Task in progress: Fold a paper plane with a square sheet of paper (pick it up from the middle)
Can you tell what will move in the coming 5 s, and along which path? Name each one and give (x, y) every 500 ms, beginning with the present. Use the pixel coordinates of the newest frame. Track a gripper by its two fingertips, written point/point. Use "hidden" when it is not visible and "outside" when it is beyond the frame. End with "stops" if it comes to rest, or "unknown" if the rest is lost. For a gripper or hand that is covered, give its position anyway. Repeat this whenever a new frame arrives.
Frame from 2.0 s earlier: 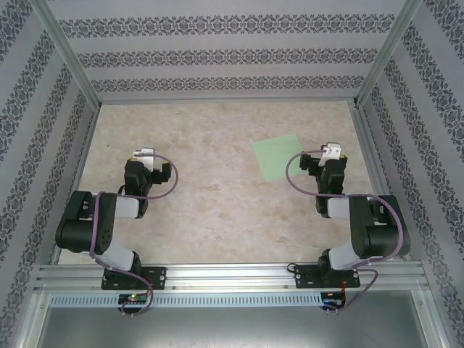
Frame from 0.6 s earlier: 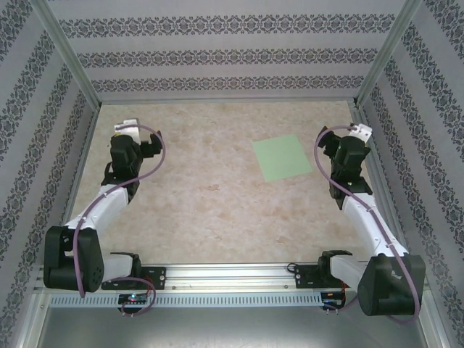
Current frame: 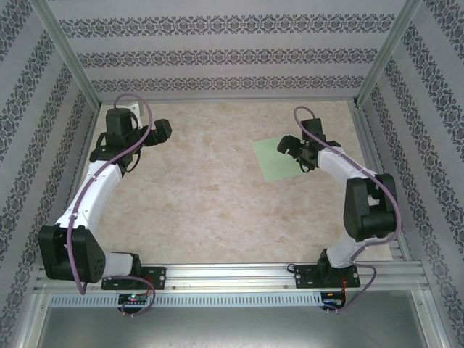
light green square paper sheet: (281, 157) (279, 159) (266, 170) (252, 189) (252, 189) (252, 189) (251, 189) (248, 190) (243, 190) (212, 182) (224, 189)
robot's left gripper: (142, 132)/(166, 126) (148, 136)/(171, 130) (151, 136)/(173, 130) (150, 137)/(172, 130) (150, 139)/(172, 132) (151, 142)/(173, 135) (151, 144)/(174, 137) (151, 145)/(174, 137) (154, 146)/(175, 138) (170, 169)/(188, 160) (184, 175)/(202, 167)
robot's right gripper: (283, 147)/(302, 159) (265, 152)/(284, 161) (237, 171)/(257, 176) (232, 192)/(257, 192) (239, 184)/(261, 180) (239, 190)/(260, 186) (239, 191)/(259, 188) (240, 191)/(257, 188) (236, 190)/(244, 190) (212, 182)/(216, 184) (226, 189)/(237, 191)

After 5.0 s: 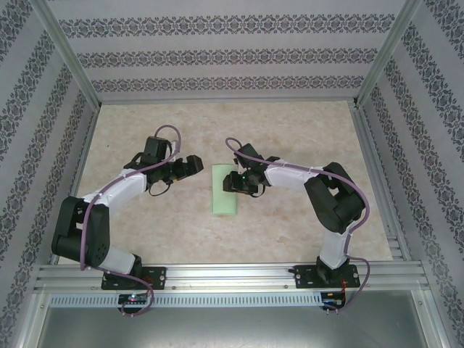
robot's left gripper: (184, 175)/(201, 167) (199, 186)/(211, 180) (209, 195)/(217, 189) (213, 194)/(219, 189) (220, 190)/(220, 189) (232, 188)/(232, 188) (224, 192)/(224, 192) (214, 193)/(215, 193) (212, 195)/(215, 194) (190, 183)/(201, 179) (182, 180)/(192, 177)
robot's right gripper: (226, 189)/(236, 191) (228, 189)/(239, 191) (225, 189)/(236, 191) (225, 187)/(236, 190) (234, 182)/(245, 187) (248, 179)/(258, 185) (245, 183)/(257, 188) (228, 187)/(240, 191) (227, 191)/(237, 193) stops

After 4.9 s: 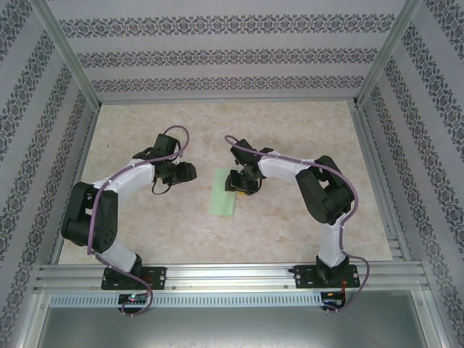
robot's left gripper: (182, 180)/(193, 177) (182, 181)/(192, 178) (188, 184)/(197, 181) (212, 192)/(216, 191) (216, 195)/(217, 195) stops
robot's right gripper: (229, 192)/(238, 194) (228, 193)/(238, 195) (228, 193)/(239, 196) (229, 194)/(239, 196) (228, 194)/(239, 196) (227, 192)/(238, 194) (229, 187)/(238, 189) (226, 195)/(226, 195) (227, 195)/(227, 195) (230, 196)/(231, 196) (237, 194)/(237, 194)

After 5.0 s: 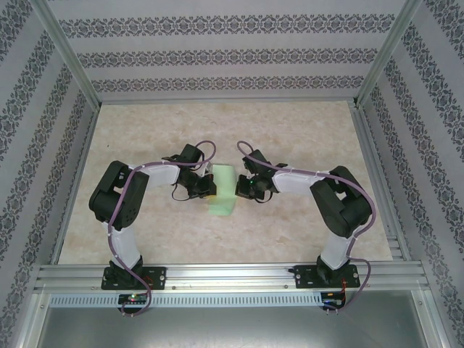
robot's right gripper: (237, 194)/(237, 194) (226, 187)/(226, 187) (229, 190)/(229, 190) (239, 174)/(239, 174) (229, 182)/(229, 182) (232, 179)/(233, 179) (240, 169)/(240, 169) (228, 173)/(228, 173) (234, 171)/(234, 171) (237, 172)/(238, 172) (225, 199)/(225, 199)

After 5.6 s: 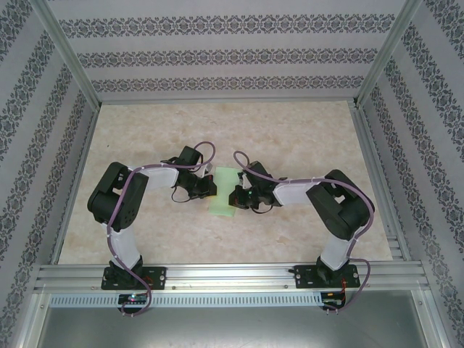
light green square paper sheet: (225, 191) (225, 192) (225, 191) (225, 191) (225, 191) (225, 191) (225, 191) (231, 192) (239, 193) (246, 193) (249, 191)
robot's left gripper: (215, 198)/(215, 198) (215, 198)/(215, 198) (215, 198)/(215, 198) (215, 198)/(215, 198) (215, 198)/(215, 198) (215, 198)/(215, 198) (211, 193)/(214, 192) (203, 183)/(209, 181) (205, 187)/(211, 185) (233, 203)/(234, 203) (246, 206)/(246, 206)
robot's right gripper: (229, 204)/(229, 204) (222, 203)/(222, 203) (226, 213)/(226, 213) (230, 208)/(230, 208) (224, 204)/(224, 204) (234, 210)/(234, 210) (233, 181)/(233, 181) (225, 180)/(225, 180) (251, 184)/(251, 184) (257, 183)/(257, 183) (254, 191)/(254, 191)

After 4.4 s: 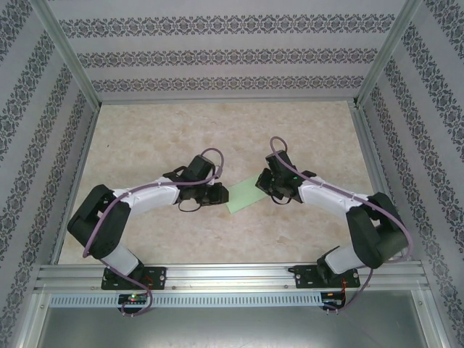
robot's left gripper: (224, 200)/(227, 200) (245, 208)/(245, 208) (247, 204)/(247, 204) (245, 203)/(245, 203) (243, 203)/(243, 203) (242, 203)/(243, 203) (243, 203)/(243, 203) (244, 203)/(244, 203) (247, 202)/(247, 202) (248, 201)/(248, 201) (243, 204)/(244, 204)
robot's right gripper: (259, 185)/(260, 185) (255, 190)/(255, 190) (252, 196)/(252, 196) (250, 199)/(250, 199) (250, 199)/(250, 199) (262, 193)/(262, 193) (275, 188)/(275, 188) (262, 188)/(262, 188) (257, 193)/(257, 194) stops

